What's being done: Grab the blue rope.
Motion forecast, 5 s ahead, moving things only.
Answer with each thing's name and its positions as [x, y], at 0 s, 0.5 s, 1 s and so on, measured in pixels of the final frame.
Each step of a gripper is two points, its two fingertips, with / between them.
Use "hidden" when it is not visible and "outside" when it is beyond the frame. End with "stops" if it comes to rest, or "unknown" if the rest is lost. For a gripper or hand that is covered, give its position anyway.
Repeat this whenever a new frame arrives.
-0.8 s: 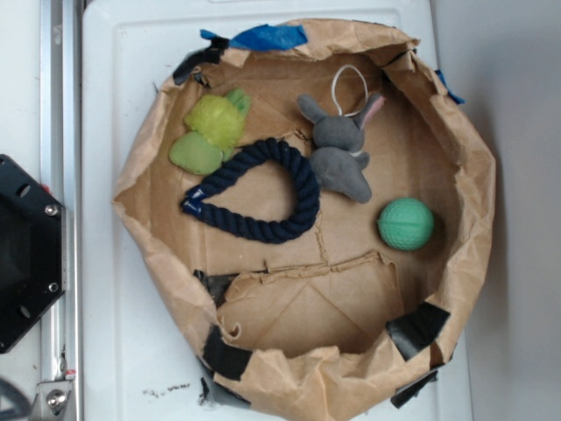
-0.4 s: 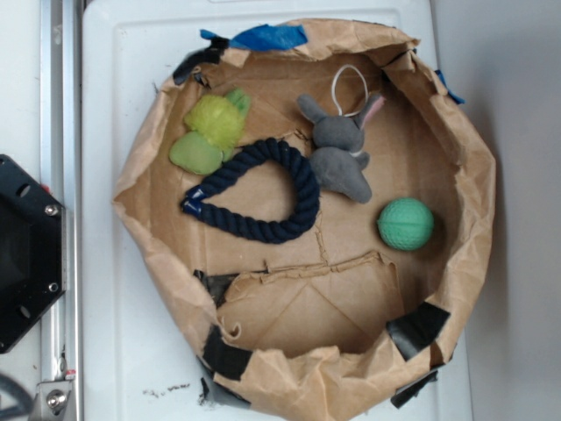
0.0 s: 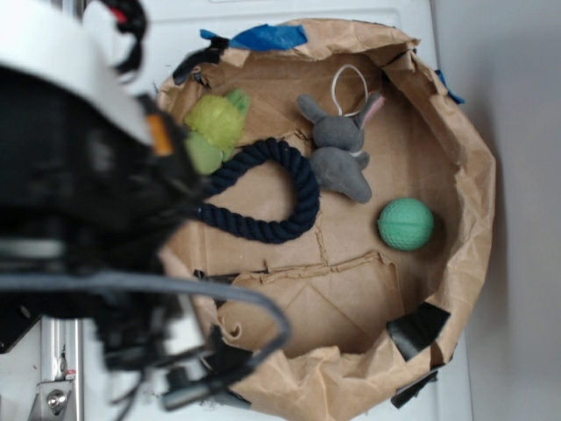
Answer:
robot's right gripper: [148, 187]/[184, 309] [247, 174]/[291, 265] [269, 150]/[310, 225] [282, 165]/[329, 230] [250, 179]/[308, 231] [250, 179]/[308, 231] [266, 191]/[329, 241] [282, 199]/[345, 248] [290, 200]/[348, 249] [288, 192]/[339, 242] [296, 197]/[325, 224]

